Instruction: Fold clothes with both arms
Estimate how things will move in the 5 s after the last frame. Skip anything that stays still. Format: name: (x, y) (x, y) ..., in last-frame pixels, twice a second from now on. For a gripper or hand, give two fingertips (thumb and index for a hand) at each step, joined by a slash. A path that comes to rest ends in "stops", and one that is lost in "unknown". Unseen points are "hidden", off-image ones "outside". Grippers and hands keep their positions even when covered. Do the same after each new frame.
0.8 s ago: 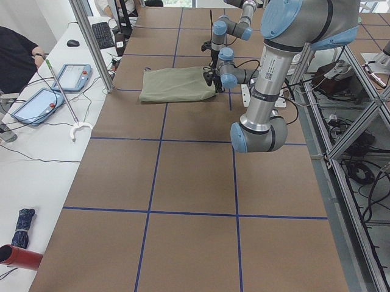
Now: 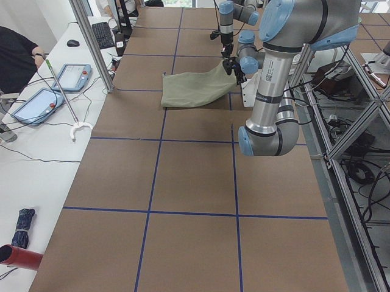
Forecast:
olive green shirt: (197, 88) (197, 89) (193, 90) (189, 91) (185, 91) (184, 90) stops
robot's left gripper: (237, 85)/(237, 84) (235, 83)/(235, 82) (212, 84)/(212, 83) (188, 87)/(188, 86) (174, 89)/(174, 89) (163, 95)/(161, 88) (158, 100)/(155, 87) (152, 110)/(152, 96) (143, 130)/(149, 116) (146, 175)/(159, 161) (156, 204)/(168, 186)
robot's right gripper: (227, 63)/(227, 63) (223, 63)/(224, 63) (207, 63)/(207, 63) (190, 67)/(190, 67) (176, 71)/(177, 71) (165, 73)/(171, 70) (160, 65)/(168, 61) (161, 45)/(167, 41) (168, 25)/(171, 19) (184, 10)/(183, 5) (190, 7)/(189, 3)

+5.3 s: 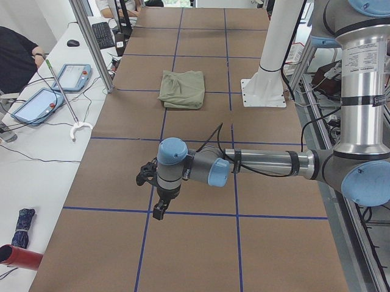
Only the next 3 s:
human hand on the left: outside outside outside (24, 29)/(29, 28) (37, 46)/(41, 51) (49, 60)/(51, 70) (49, 60)/(51, 67)
robot's left gripper: (159, 216)/(171, 198) (173, 218)/(182, 198) (179, 218)/(186, 197) (179, 218)/(187, 197) (180, 217)/(187, 195) (184, 216)/(186, 194) (184, 216)/(185, 194)

